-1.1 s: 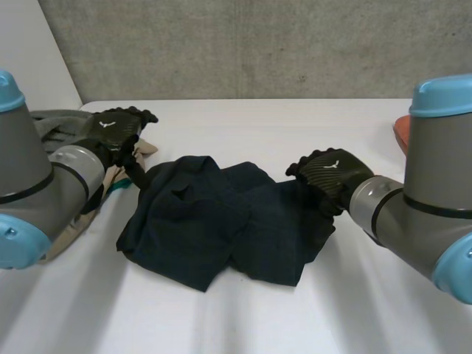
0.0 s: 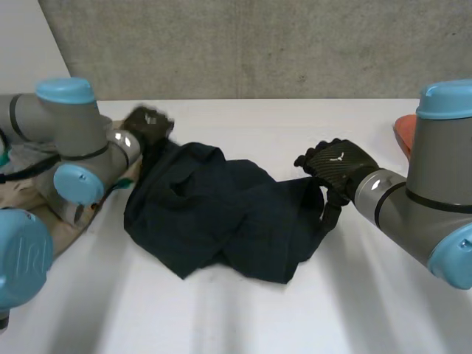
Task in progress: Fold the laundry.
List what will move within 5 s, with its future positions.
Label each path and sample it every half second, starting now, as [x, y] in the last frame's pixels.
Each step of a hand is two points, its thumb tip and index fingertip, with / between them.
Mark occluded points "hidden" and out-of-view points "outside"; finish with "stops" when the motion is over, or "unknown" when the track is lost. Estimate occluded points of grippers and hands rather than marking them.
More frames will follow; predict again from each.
dark navy shorts: [223, 211] [215, 105] [249, 181] [247, 181] [243, 185] [253, 211] [259, 218] [260, 219] [271, 170] [249, 75] [233, 94]
left robot hand: [154, 156]/[168, 142] [245, 39]/[263, 21] [220, 157]/[254, 93] [173, 204]/[195, 161] [179, 217]/[200, 195] [167, 226]/[196, 186] [178, 230]/[203, 189] [184, 219]/[202, 199] [145, 119]/[164, 115] outside outside
right robot hand: [327, 225]/[296, 164] [382, 163]/[366, 97] [367, 189]/[341, 127] [324, 242]/[304, 201] [331, 220]/[313, 191] [350, 224]/[323, 177] [361, 225]/[333, 179] [340, 221]/[324, 202] [388, 120]/[369, 114] outside outside

